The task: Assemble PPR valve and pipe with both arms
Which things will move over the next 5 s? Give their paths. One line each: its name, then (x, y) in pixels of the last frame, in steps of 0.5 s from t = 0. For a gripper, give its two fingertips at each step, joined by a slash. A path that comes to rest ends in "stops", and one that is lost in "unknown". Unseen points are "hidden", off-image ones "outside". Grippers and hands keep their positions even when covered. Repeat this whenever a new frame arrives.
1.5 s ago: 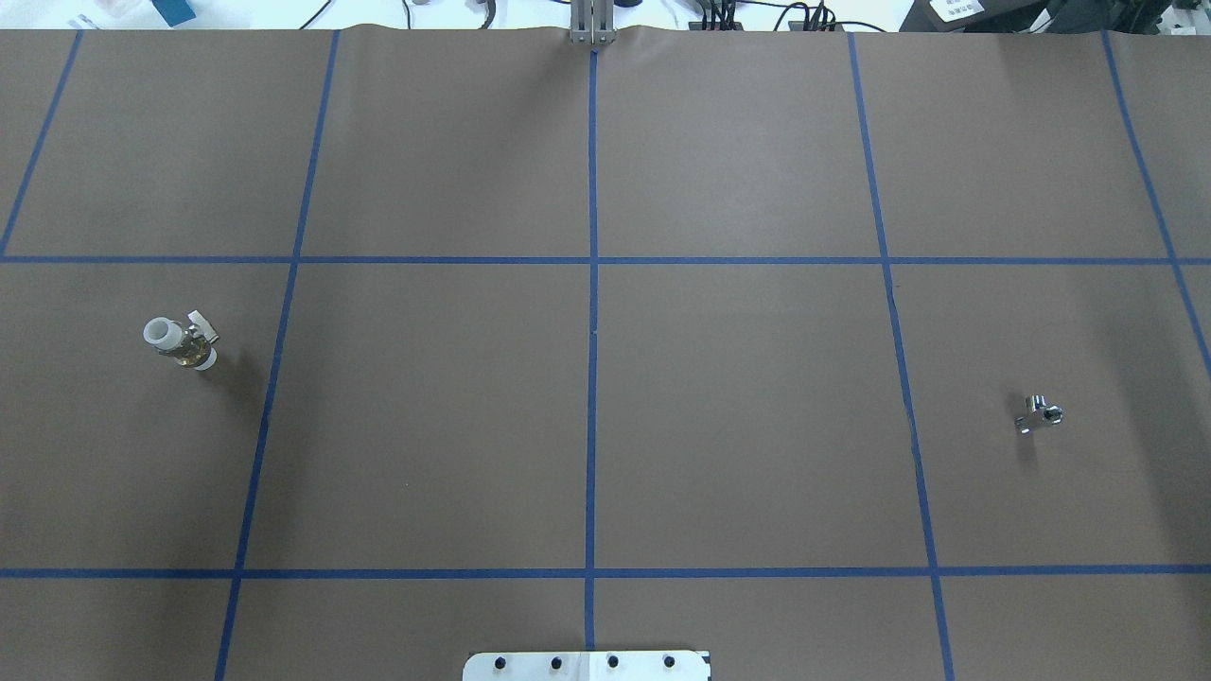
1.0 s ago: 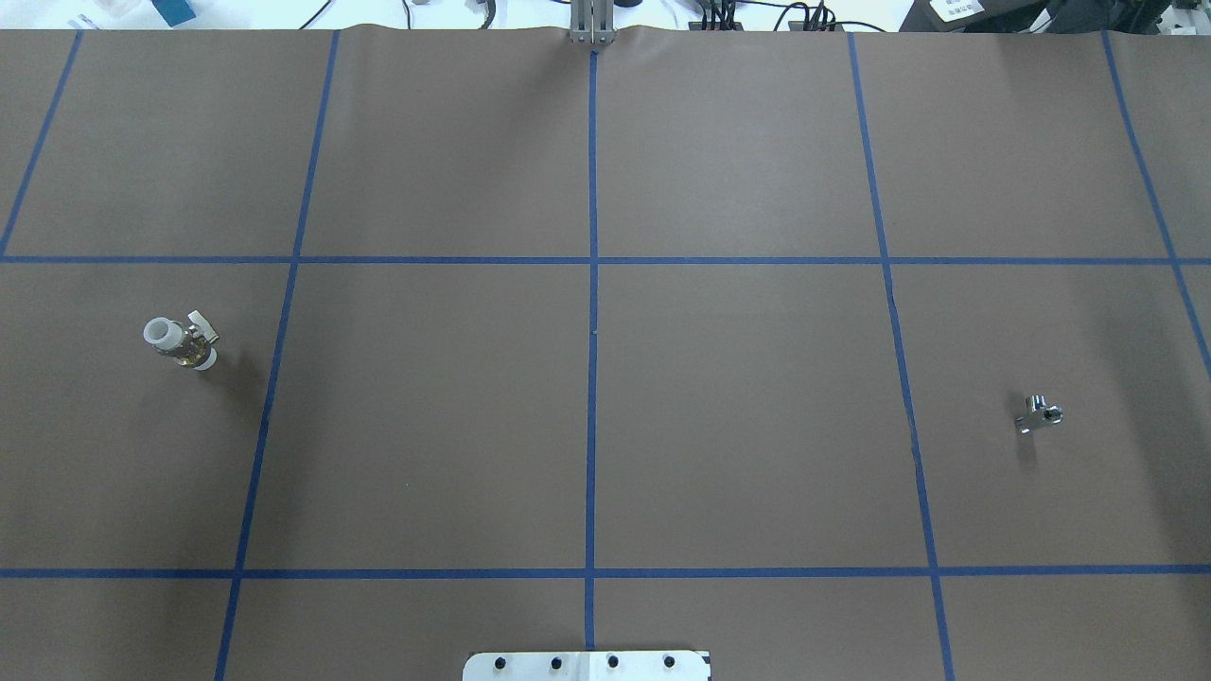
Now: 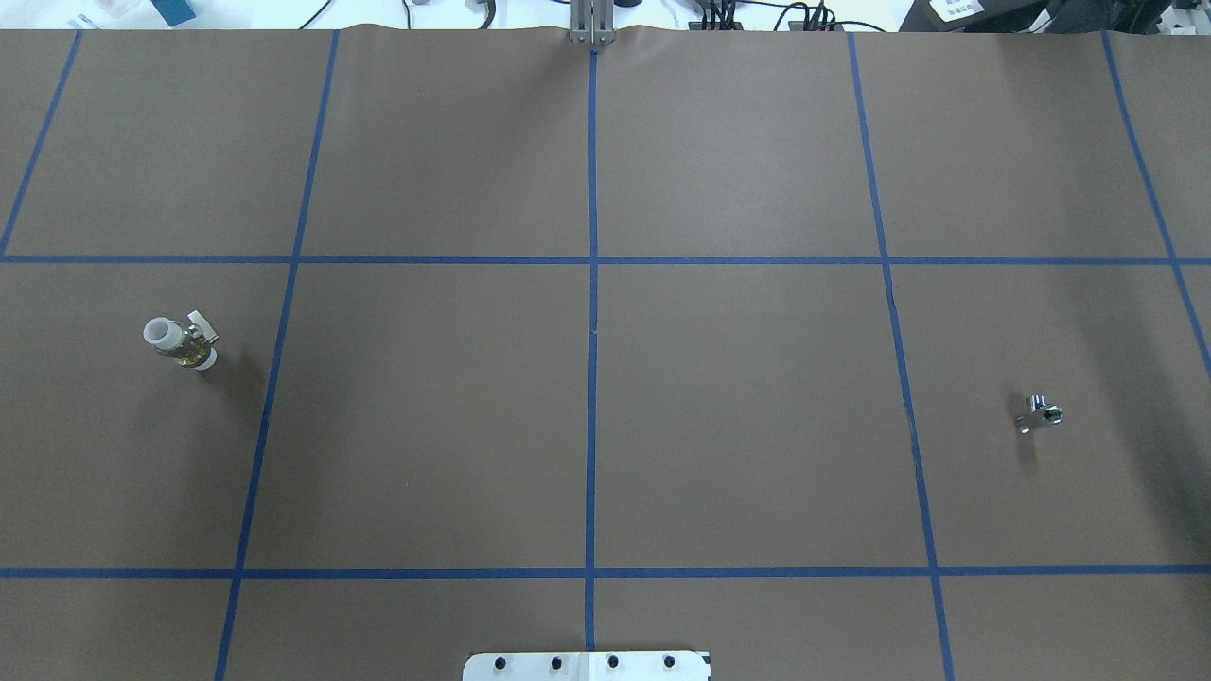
white and brass PPR valve: (182, 342) (182, 342) (182, 342) (182, 342) (182, 342) (182, 342) (182, 342) (182, 342) (182, 342) (219, 322) (261, 298)
robot's left gripper: outside outside/(35, 241) (87, 302)/(157, 312) (121, 337)/(189, 346) (144, 337)/(199, 346) (156, 336)/(203, 344) (152, 338)/(196, 346) (153, 338)/(197, 347) (155, 338)/(199, 347) (168, 335)/(200, 342) (234, 295)/(268, 300)

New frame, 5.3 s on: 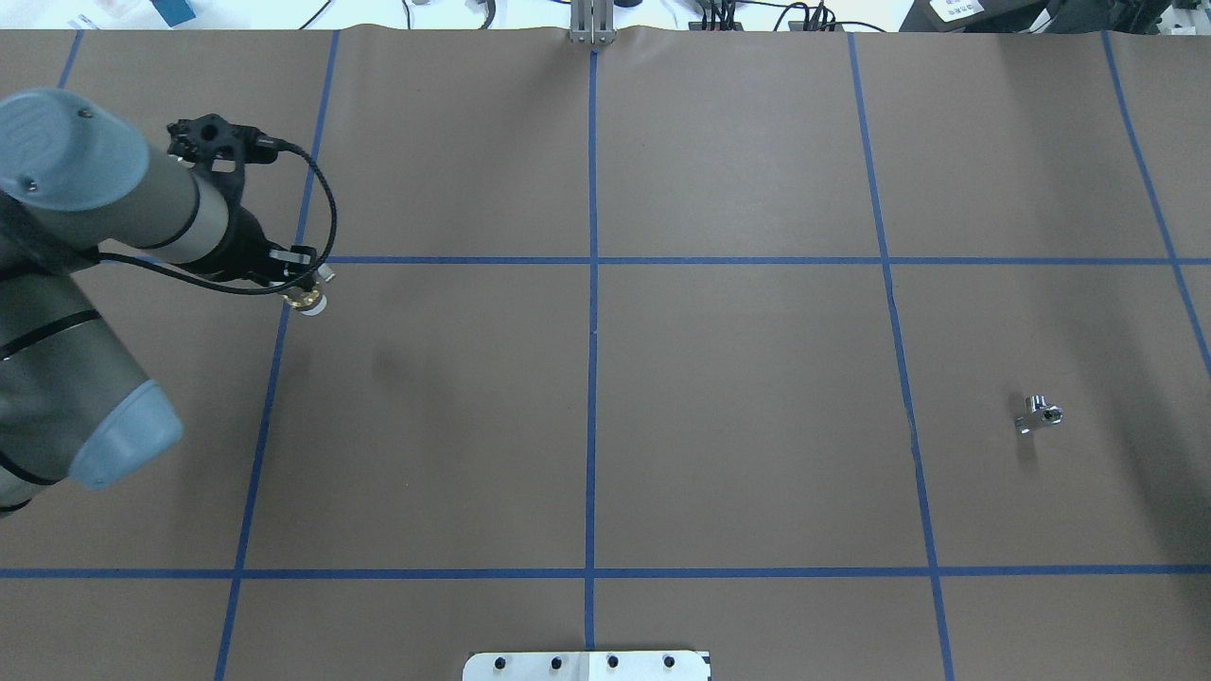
white and brass PPR valve: (299, 288) (451, 293) (550, 306) (585, 314) (596, 319) stops
robot's left gripper: (306, 281)/(342, 285) (448, 289)/(484, 288) (535, 298)/(570, 295) (574, 312)/(609, 309) (579, 312)/(613, 309) (566, 313)/(621, 308) (551, 297)/(625, 291) (389, 276)/(471, 290) (199, 235)/(277, 267) (149, 247)/(226, 279) (144, 250)/(219, 282)
robot's right gripper: outside outside outside outside outside outside outside (1203, 224)/outside (1137, 277)/(1207, 268) (1060, 341)/(1133, 337) (1006, 386)/(1078, 380)

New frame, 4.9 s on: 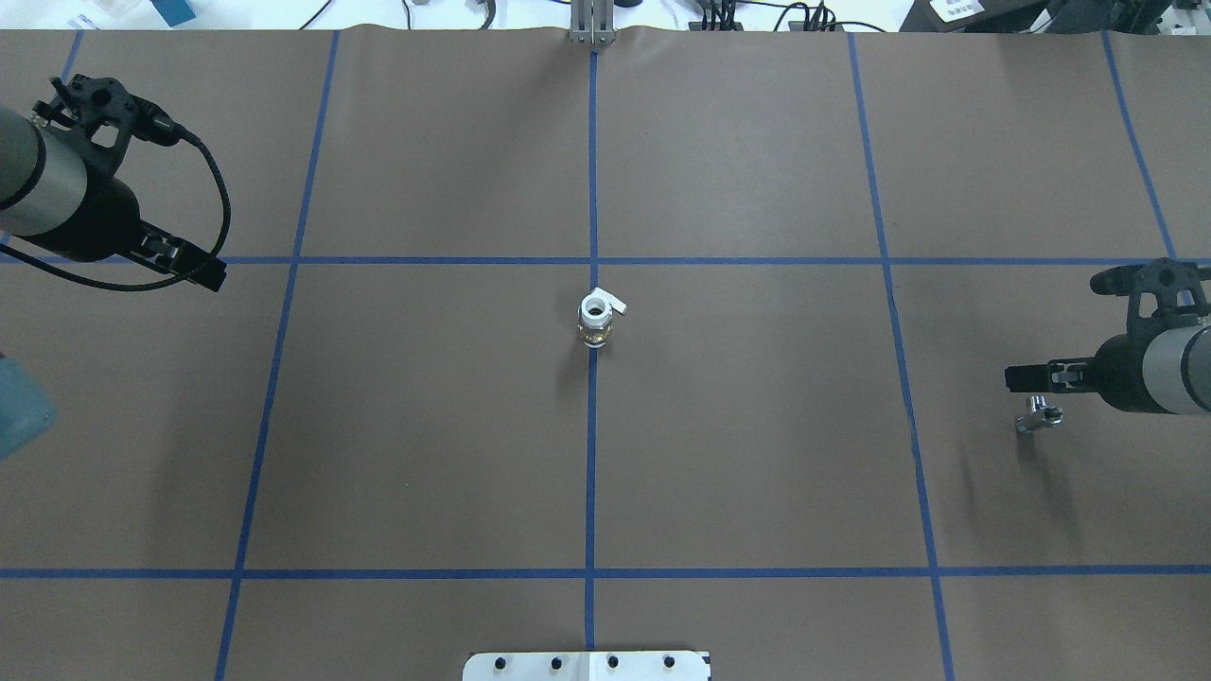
small chrome pipe fitting: (1037, 414) (1037, 414) (1037, 414) (1035, 413) (1018, 399) (987, 368) (920, 309) (845, 261) (749, 253) (664, 265) hidden
robot's left gripper: (144, 250)/(220, 282) (144, 251)/(220, 282) (144, 251)/(219, 283) (144, 251)/(219, 283) (142, 250)/(218, 281) (13, 211)/(97, 241) outside outside outside stops
robot's right gripper: (1008, 378)/(1080, 373) (1019, 402)/(1085, 396) (1020, 415)/(1070, 409) (1022, 418)/(1056, 413) (1016, 405)/(1036, 403) (965, 355)/(985, 353) (902, 302)/(922, 301) (820, 251)/(841, 251) (713, 245)/(736, 248) (634, 269)/(658, 272) (590, 290)/(613, 293)

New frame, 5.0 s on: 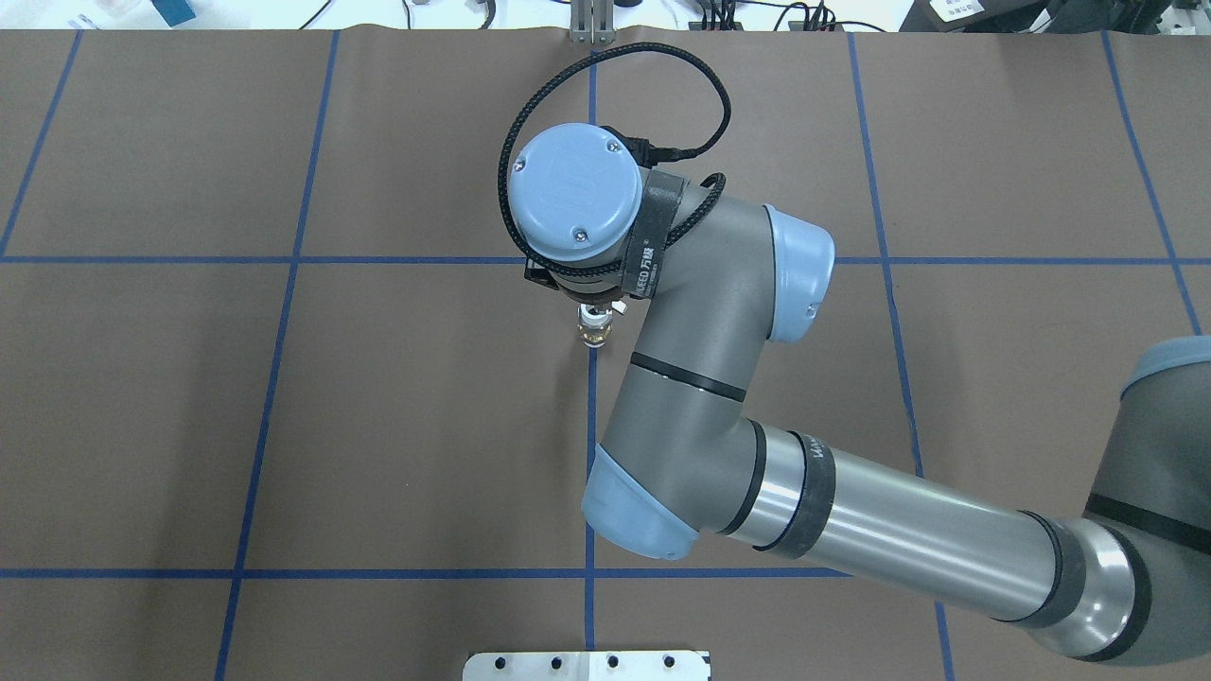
robot's right gripper: (589, 290)/(612, 293) (583, 292)/(606, 294) (567, 285)/(589, 286) (573, 283)/(596, 284) (580, 284)/(602, 285) (580, 287)/(602, 288) (579, 291)/(602, 291) (577, 292)/(600, 293) (567, 294)/(614, 294) (552, 282)/(629, 283) (634, 199)/(713, 194)

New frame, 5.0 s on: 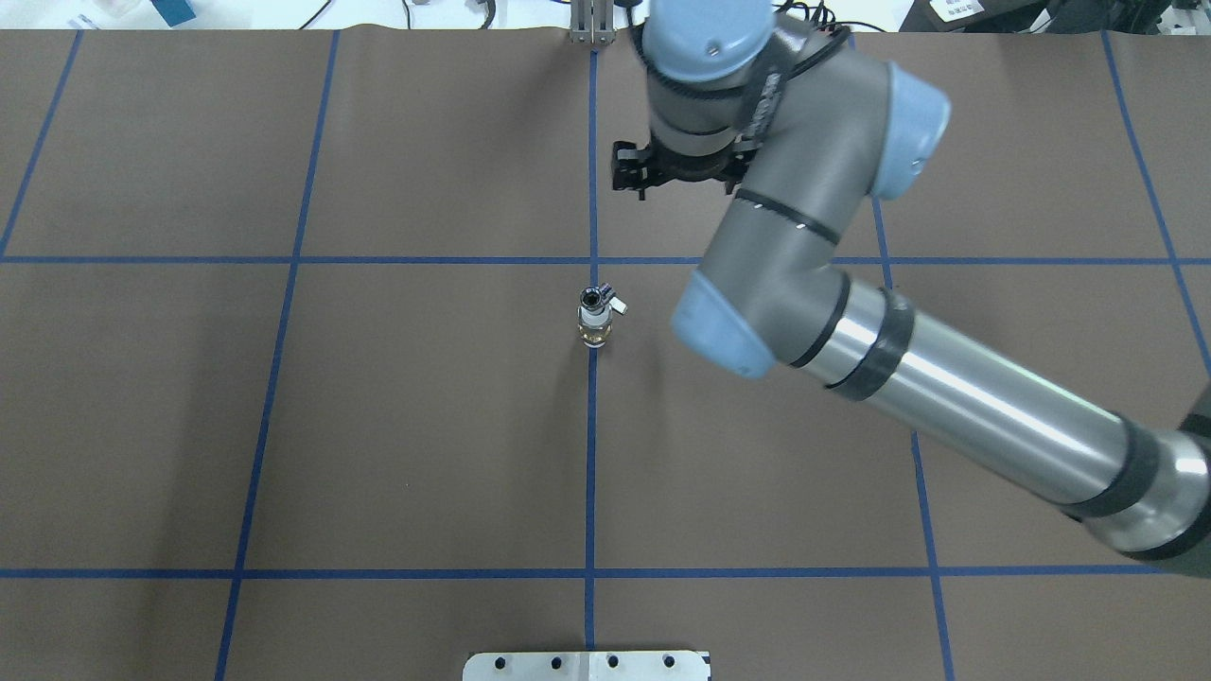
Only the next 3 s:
robot's right gripper: (646, 195)/(724, 189) (882, 160)/(957, 137) (1072, 211)/(1139, 183) outside outside outside outside

